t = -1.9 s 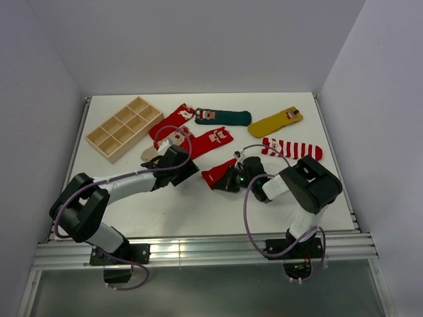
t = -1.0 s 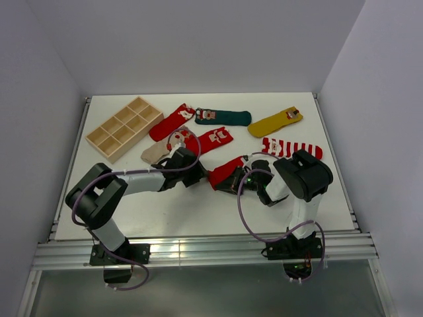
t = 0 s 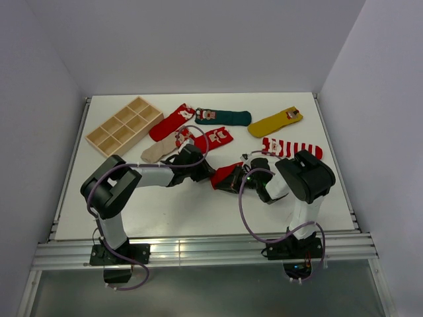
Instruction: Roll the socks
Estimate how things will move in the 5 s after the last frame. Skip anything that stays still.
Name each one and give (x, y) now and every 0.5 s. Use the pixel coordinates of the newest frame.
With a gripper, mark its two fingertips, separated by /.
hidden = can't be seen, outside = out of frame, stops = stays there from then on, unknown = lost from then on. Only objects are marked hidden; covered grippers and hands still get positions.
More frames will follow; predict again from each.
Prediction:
robot's left gripper: (210, 175)/(214, 172) (211, 174)/(211, 174) (205, 175)/(205, 175) (203, 176)/(203, 176) (202, 176)/(202, 176) (199, 177)/(202, 176) (186, 182)/(198, 174) (197, 183)/(208, 175) (206, 182)/(216, 175) (212, 180)/(220, 175) (218, 178)/(218, 178)
robot's right gripper: (216, 186)/(216, 186) (217, 184)/(219, 186) (214, 181)/(222, 180) (205, 187)/(214, 182) (203, 188)/(209, 184) (205, 187)/(207, 186) (212, 187)/(213, 187) (220, 187)/(220, 187) stops

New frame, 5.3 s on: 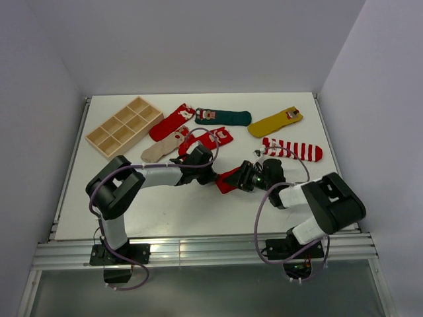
plain red sock: (235, 178) (234, 178) (229, 173) (227, 174) (226, 174) (228, 174) (230, 173) (229, 171) (228, 170) (227, 170) (223, 172)
robot's left gripper: (217, 178)/(217, 178) (215, 178)/(215, 178) (211, 177)/(211, 177) (210, 177)/(210, 177) (210, 177)/(210, 177) (210, 177)/(210, 177) (210, 177)/(210, 177) (208, 175)/(208, 175) (206, 173)/(206, 173) (205, 173)/(206, 172) (194, 178)/(208, 169)
robot's right gripper: (224, 179)/(229, 182) (234, 171)/(239, 173) (230, 164)/(235, 165) (221, 177)/(226, 178) (219, 186)/(221, 186) (215, 187)/(224, 184) (210, 188)/(218, 184) (209, 186)/(216, 183) (206, 185)/(214, 182) (211, 181)/(211, 181) (211, 185)/(211, 185)

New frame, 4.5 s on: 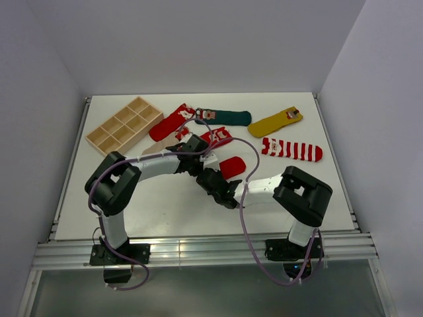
plain red sock: (227, 170) (223, 172) (218, 175) (220, 175) (221, 176) (221, 176) (221, 176) (222, 175) (225, 174) stops
robot's left gripper: (204, 173)/(206, 172) (193, 178)/(207, 169) (189, 179)/(203, 168) (196, 185)/(210, 176) (199, 185)/(210, 178) (202, 183)/(211, 176) (203, 182)/(209, 176) (206, 179)/(209, 178) (210, 177)/(212, 176) stops
robot's right gripper: (211, 182)/(211, 182) (211, 186)/(211, 186) (213, 188)/(213, 188) (216, 188)/(216, 188) (217, 188)/(217, 188) (217, 188)/(217, 188) (217, 188)/(217, 188) (217, 188)/(217, 188) (223, 181)/(228, 182) (219, 184)/(226, 181) (213, 192)/(221, 187)

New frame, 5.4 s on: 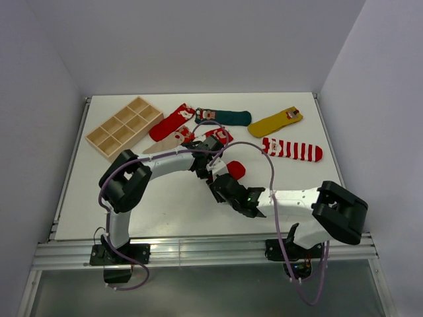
robot's left gripper: (209, 177)/(211, 176) (208, 176)/(211, 176) (208, 176)/(211, 176) (193, 176)/(208, 168) (197, 184)/(212, 175) (206, 182)/(219, 174) (210, 180)/(218, 174) (208, 179)/(216, 172) (211, 177)/(213, 175) (211, 177)/(214, 175) (207, 177)/(209, 176)
robot's right gripper: (214, 188)/(222, 183) (212, 188)/(220, 183) (217, 187)/(217, 187) (221, 187)/(222, 187) (222, 186)/(222, 186) (223, 185)/(223, 185) (223, 185)/(223, 185) (223, 185)/(224, 185) (224, 185)/(224, 185) (224, 179)/(232, 178) (216, 187)/(225, 182)

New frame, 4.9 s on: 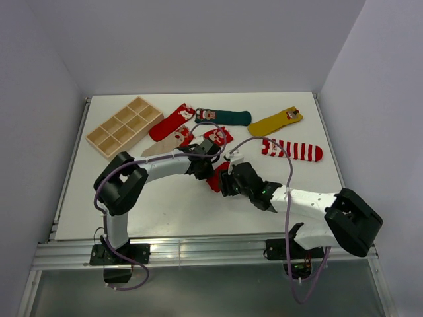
plain red sock: (221, 176) (221, 176) (222, 173) (215, 176) (211, 178) (212, 178) (212, 178) (213, 178) (214, 178) stops
robot's left gripper: (207, 177)/(210, 176) (206, 176)/(209, 176) (205, 176)/(208, 175) (196, 176)/(208, 173) (182, 179)/(198, 169) (189, 185)/(203, 175) (194, 182)/(206, 173) (201, 178)/(205, 175) (203, 177)/(205, 176) stops
robot's right gripper: (219, 185)/(228, 181) (208, 188)/(217, 182) (210, 188)/(217, 184) (210, 186)/(212, 184) (209, 189)/(211, 189) (209, 187)/(210, 187) (210, 186)/(211, 187) (210, 186)/(211, 187) (216, 181)/(221, 181) (209, 185)/(219, 180) (206, 190)/(215, 183)

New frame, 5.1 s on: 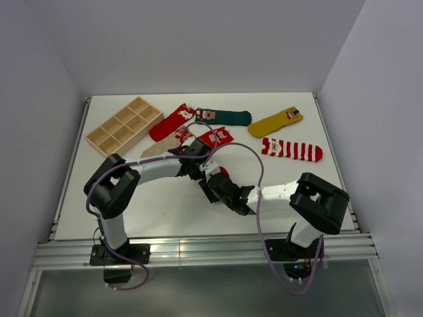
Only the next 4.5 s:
robot's left gripper: (205, 176)/(207, 176) (204, 176)/(208, 174) (193, 180)/(208, 173) (186, 181)/(202, 170) (193, 183)/(207, 173) (199, 180)/(203, 176) (203, 179)/(206, 176) (205, 178)/(209, 176) stops
robot's right gripper: (207, 190)/(215, 183) (210, 186)/(210, 186) (211, 185)/(211, 185) (211, 188)/(211, 187) (210, 187)/(210, 187) (210, 187)/(210, 187) (217, 178)/(224, 176) (209, 186)/(219, 179) (208, 192)/(217, 185) (208, 189)/(216, 182)

